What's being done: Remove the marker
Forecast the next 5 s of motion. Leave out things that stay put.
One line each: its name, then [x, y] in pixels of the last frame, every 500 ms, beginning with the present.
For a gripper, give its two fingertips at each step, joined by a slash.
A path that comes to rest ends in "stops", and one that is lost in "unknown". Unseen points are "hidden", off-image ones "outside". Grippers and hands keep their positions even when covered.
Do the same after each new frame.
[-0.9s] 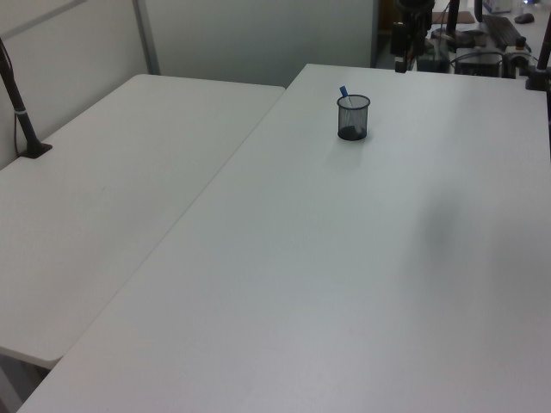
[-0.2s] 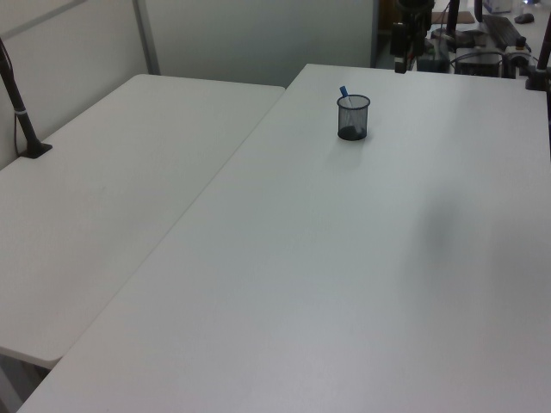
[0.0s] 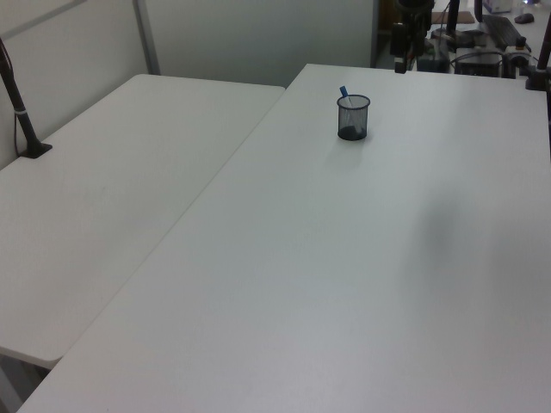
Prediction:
white marker with blue cap: [351, 110] [351, 110] [351, 110] [351, 110] [351, 110] [351, 110] [351, 110] [353, 108] [350, 96] [348, 67] [346, 90]
gripper: [417, 55]/[401, 72] [405, 51]/[388, 66] [387, 49]/[366, 62] [371, 61]/[350, 74] [360, 67]/[339, 79] [360, 79]/[341, 90] [354, 87]/[335, 95] [342, 91]/[338, 93] [339, 84]/[335, 86] [338, 37]/[333, 39] [330, 69]/[326, 70]

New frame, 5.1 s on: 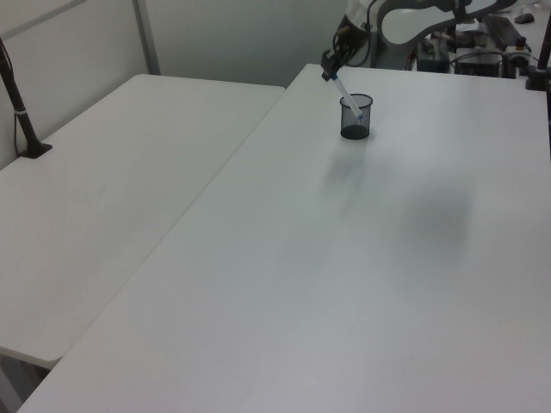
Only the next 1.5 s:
white marker with blue cap: [346, 96] [354, 137] [353, 168] [353, 170]
gripper: [329, 75]/[325, 77] [330, 128]/[327, 131] [329, 158]/[327, 162] [334, 127]/[323, 144]

